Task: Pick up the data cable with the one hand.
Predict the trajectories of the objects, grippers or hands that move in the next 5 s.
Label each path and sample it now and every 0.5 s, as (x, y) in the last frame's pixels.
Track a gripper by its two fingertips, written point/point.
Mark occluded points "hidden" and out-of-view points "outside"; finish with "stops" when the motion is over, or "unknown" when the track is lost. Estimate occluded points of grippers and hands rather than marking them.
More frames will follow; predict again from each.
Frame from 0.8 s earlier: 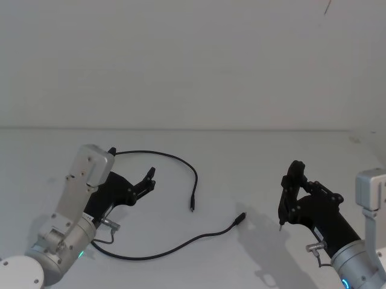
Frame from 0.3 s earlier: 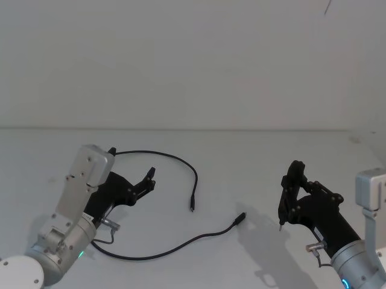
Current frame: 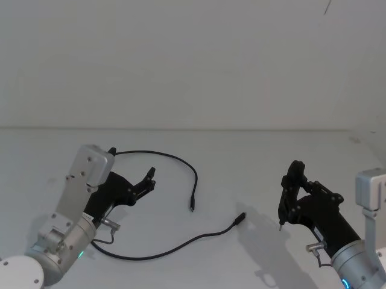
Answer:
robot's left gripper: (116, 147)/(154, 168) (116, 147)/(154, 168) (121, 149)/(158, 171) (139, 161)/(172, 188) (163, 187)/(191, 216) (179, 211)/(206, 237) (185, 215)/(213, 240) (187, 219)/(216, 244) (191, 223)/(214, 244) (197, 229)/(207, 239) (199, 234)/(201, 235)

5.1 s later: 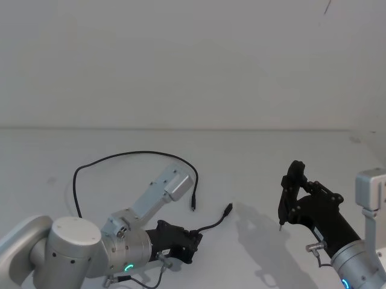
black data cable: (145, 202) (145, 201) (149, 199) stops
black electric screwdriver: (290, 192) (292, 187) (293, 168) (288, 159) (281, 153) (274, 149) (271, 150) (270, 151) (269, 155) (268, 157) (267, 158)
robot's left gripper: (199, 234)/(201, 235) (201, 232)/(203, 234) (203, 227)/(205, 229) stops
robot's right gripper: (286, 176)/(298, 173) (288, 171)/(300, 168) (291, 151)/(303, 148) (287, 142)/(298, 139) (278, 137)/(289, 134) (271, 135)/(282, 131) (265, 137)/(276, 133) (266, 137)/(277, 134) (266, 139)/(277, 135) (265, 141)/(275, 137) (264, 141)/(275, 138)

